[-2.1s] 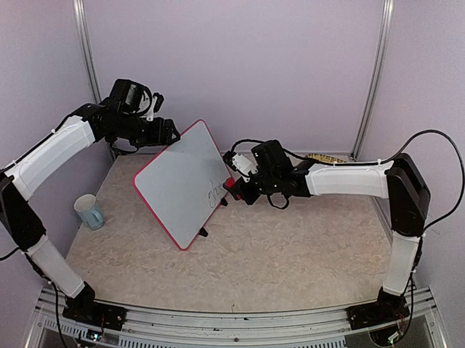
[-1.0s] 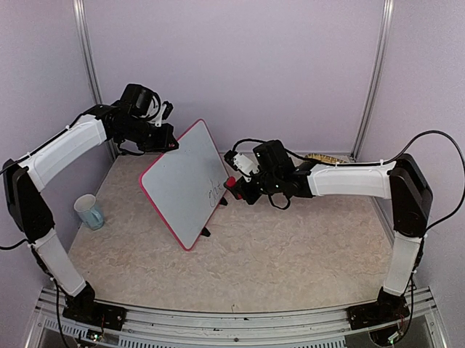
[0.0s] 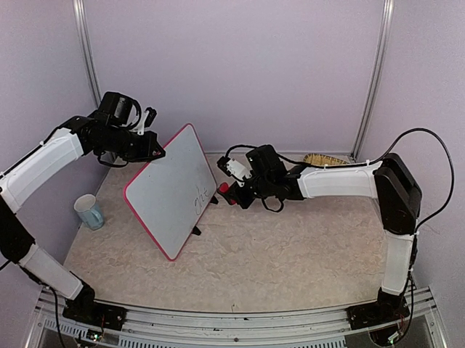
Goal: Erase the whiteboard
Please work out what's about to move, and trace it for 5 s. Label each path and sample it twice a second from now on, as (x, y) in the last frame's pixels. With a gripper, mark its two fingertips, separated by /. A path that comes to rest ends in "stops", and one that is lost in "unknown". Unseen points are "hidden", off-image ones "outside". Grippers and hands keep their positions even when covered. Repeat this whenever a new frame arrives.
red and black eraser: (227, 194) (203, 197) (205, 204) (207, 211) (209, 217) (203, 208) (198, 203) (191, 195) (194, 197) (197, 203) (198, 207)
robot's right gripper: (226, 194)/(228, 192) (204, 196)/(206, 193) (204, 205)/(206, 203) (209, 218)/(211, 215) (208, 218)/(210, 215) (202, 207)/(204, 204) (199, 205)/(201, 203) (190, 196)/(193, 193) (193, 198)/(196, 196) (197, 205)/(199, 203) (197, 209)/(199, 207)

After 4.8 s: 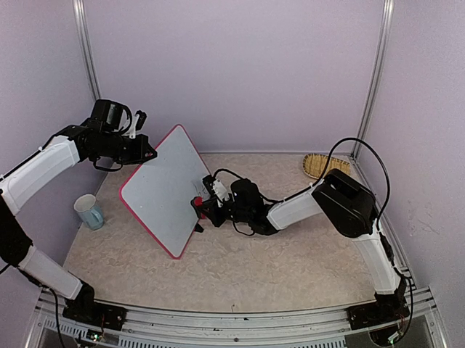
red and black eraser: (198, 208) (196, 206) (195, 204) (193, 202) (197, 208) (194, 198) (188, 184) (198, 194) (194, 179) (193, 176) (198, 189)
robot's right gripper: (198, 209)/(200, 207) (187, 200)/(189, 198) (188, 199)/(190, 197) (193, 203)/(195, 201) (197, 210)/(199, 208) (194, 197)/(196, 195) (190, 186)/(193, 185) (199, 196)/(201, 195) (195, 180)/(197, 179) (192, 178)/(195, 178) (196, 189)/(199, 189)

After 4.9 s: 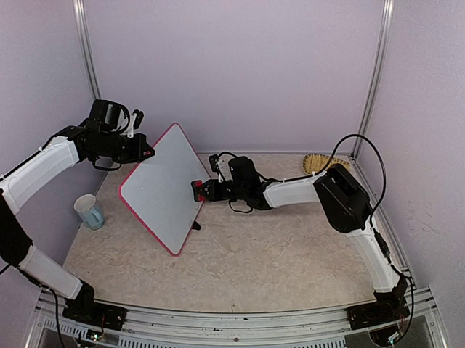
red and black eraser: (198, 191) (191, 171) (195, 184) (196, 195) (197, 193) (200, 182) (202, 182) (201, 198) (197, 203) (194, 189) (198, 183)
robot's right gripper: (197, 191)/(199, 190) (190, 171)/(192, 171) (193, 175)/(196, 175) (194, 198)/(197, 198) (194, 193)/(197, 194) (202, 180)/(204, 182) (202, 178)/(204, 179) (201, 198)/(203, 199) (197, 204)/(199, 205) (194, 189)/(196, 191) (198, 180)/(200, 182)

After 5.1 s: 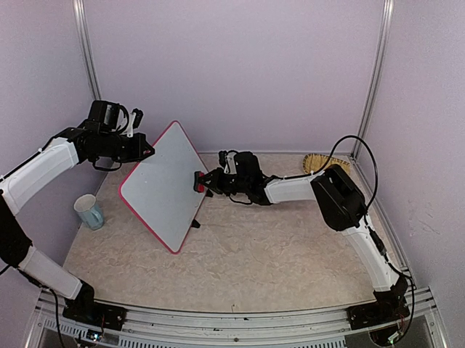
red and black eraser: (199, 182) (203, 186) (198, 184) (193, 182) (200, 185) (203, 186) (198, 181) (206, 179) (205, 188) (205, 196) (206, 204)
robot's right gripper: (199, 181)/(201, 182) (203, 185)/(205, 186) (198, 183)/(200, 185) (193, 181)/(194, 182) (200, 183)/(202, 185) (204, 186)/(206, 188) (196, 179)/(198, 180) (205, 176)/(207, 177) (205, 189)/(208, 188) (197, 182)/(199, 182) (203, 198)/(205, 197)

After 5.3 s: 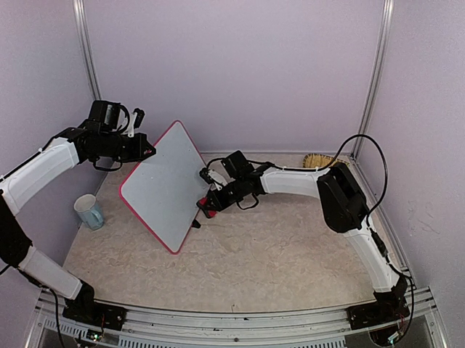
red and black eraser: (206, 208) (204, 212) (202, 212) (198, 197) (207, 209) (210, 205) (210, 201) (208, 208) (203, 212) (207, 191) (215, 175)
robot's right gripper: (205, 209)/(207, 207) (202, 215)/(204, 214) (201, 213)/(203, 211) (194, 194)/(197, 192) (206, 211)/(208, 208) (210, 205)/(212, 203) (208, 203)/(210, 200) (206, 209)/(208, 207) (201, 215)/(203, 213) (207, 183)/(209, 181) (211, 169)/(213, 169)

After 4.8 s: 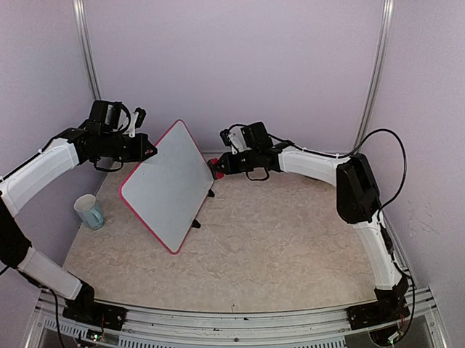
red and black eraser: (216, 169) (213, 189) (211, 189) (210, 198) (208, 206) (208, 205) (213, 179) (209, 193) (207, 198) (208, 202) (209, 192)
robot's right gripper: (214, 168)/(217, 168) (213, 188)/(215, 188) (211, 189)/(213, 188) (203, 195)/(206, 194) (207, 207)/(209, 206) (208, 205)/(210, 205) (210, 174)/(212, 175) (207, 193)/(209, 194) (204, 204)/(206, 204) (206, 206)/(208, 207) (210, 184)/(212, 185)

